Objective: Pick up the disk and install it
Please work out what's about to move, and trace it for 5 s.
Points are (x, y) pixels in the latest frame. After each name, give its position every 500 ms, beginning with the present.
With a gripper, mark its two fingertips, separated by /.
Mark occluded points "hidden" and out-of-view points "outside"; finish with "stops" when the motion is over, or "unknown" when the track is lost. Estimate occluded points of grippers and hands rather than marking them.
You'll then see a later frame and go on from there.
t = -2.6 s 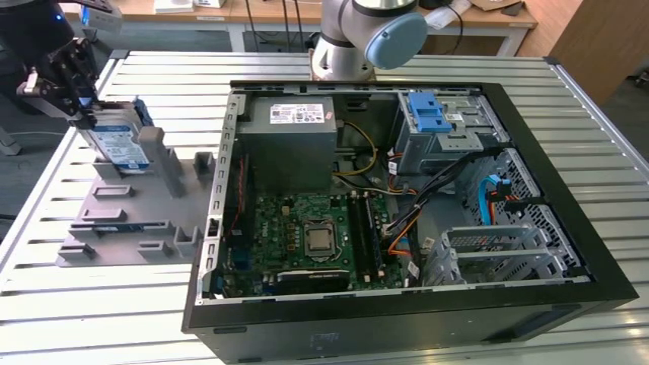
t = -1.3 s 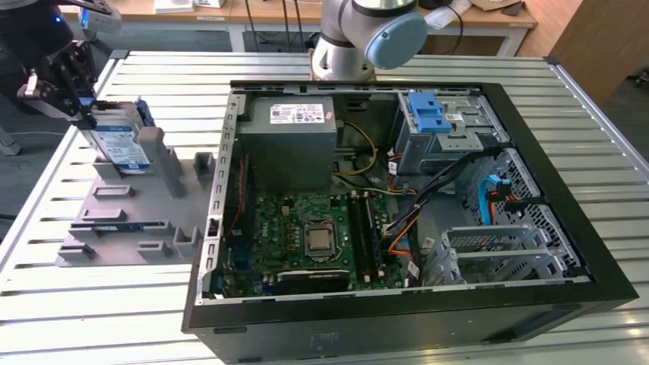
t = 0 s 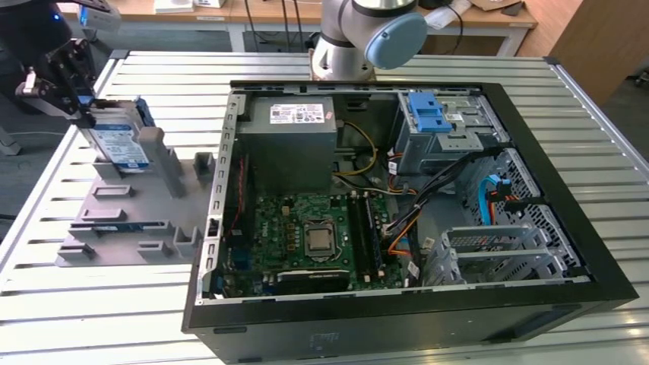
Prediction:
hard disk in blue caddy: (123, 136) (121, 133) (119, 130) (117, 127) (116, 125) (116, 124) (115, 122) (114, 121) (113, 119) (111, 116) (109, 113)
gripper: (96, 117)/(88, 129) (93, 113)/(85, 125) (90, 109)/(82, 121) (88, 105)/(80, 117) (87, 104)/(79, 116) (87, 104)/(79, 116) (87, 104)/(79, 116) (85, 101)/(77, 113) (83, 98)/(75, 109) (81, 94)/(73, 106) (79, 90)/(70, 102)

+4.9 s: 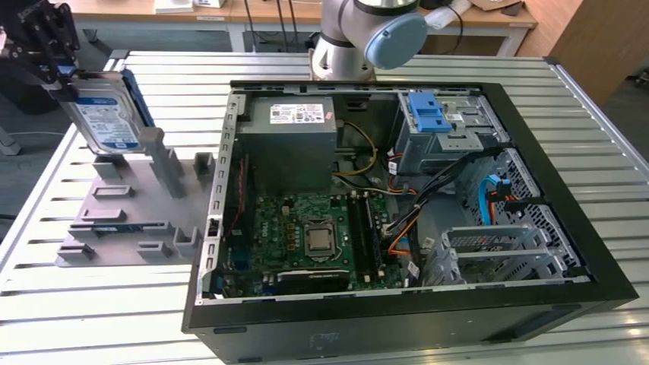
hard disk in blue caddy: (110, 114) (108, 111) (107, 108) (105, 105) (104, 103) (103, 101) (102, 99) (101, 97) stops
gripper: (79, 91)/(70, 102) (77, 87)/(68, 99) (75, 85)/(66, 96) (74, 82)/(65, 94) (72, 79)/(63, 91) (71, 77)/(61, 89) (69, 74)/(59, 85) (68, 72)/(58, 83) stops

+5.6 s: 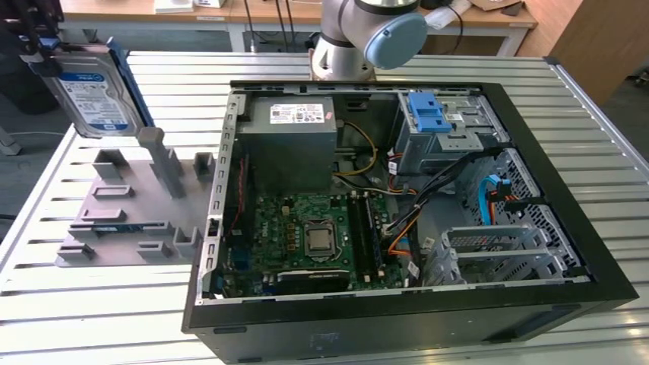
hard disk in blue caddy: (98, 91) (97, 88) (96, 86) (94, 84) (93, 82) (92, 79) (91, 76) (90, 74) (88, 70) (86, 66) (85, 64)
gripper: (64, 67)/(54, 78) (62, 64)/(52, 75) (60, 60)/(50, 72) (59, 58)/(49, 69) (58, 56)/(47, 67) (56, 53)/(45, 64) (54, 50)/(43, 61) (52, 46)/(41, 57) (49, 43)/(38, 54) (47, 39)/(36, 50) (46, 37)/(34, 48)

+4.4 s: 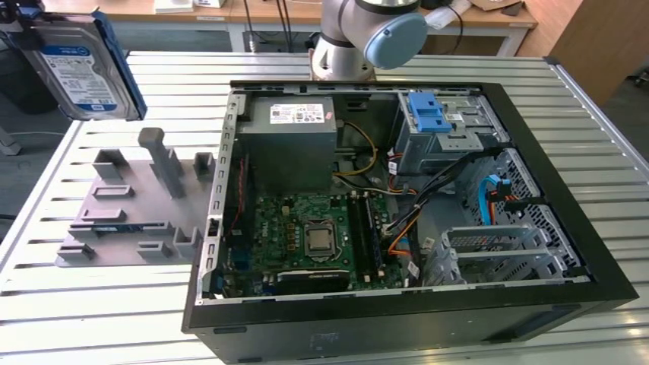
hard disk in blue caddy: (86, 67) (85, 64) (84, 62) (83, 59) (81, 56) (79, 53) (77, 49) (75, 45) (73, 41) (72, 39) (71, 37)
gripper: (48, 40)/(36, 51) (46, 37)/(35, 48) (45, 35)/(33, 46) (43, 32)/(31, 43) (41, 29)/(29, 40) (39, 25)/(26, 36) (36, 21)/(23, 32) (33, 16)/(20, 27) (31, 12)/(18, 23) (29, 9)/(15, 19) (26, 4)/(12, 15)

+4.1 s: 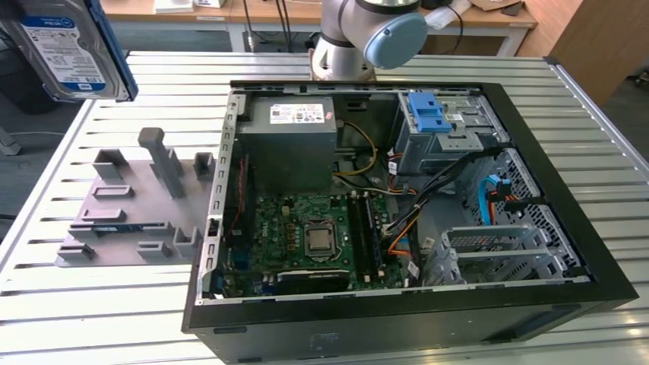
hard disk in blue caddy: (73, 41) (72, 38) (70, 36) (69, 34) (68, 32) (68, 32) (67, 31) (67, 30) (66, 29) (63, 24) (60, 17)
gripper: (30, 12)/(17, 22) (28, 8)/(15, 19) (25, 4)/(12, 14) (25, 3)/(11, 13) (25, 3)/(11, 13) (23, 1)/(10, 11) (23, 0)/(9, 11) outside/(9, 10) outside/(8, 9) outside/(5, 5) outside

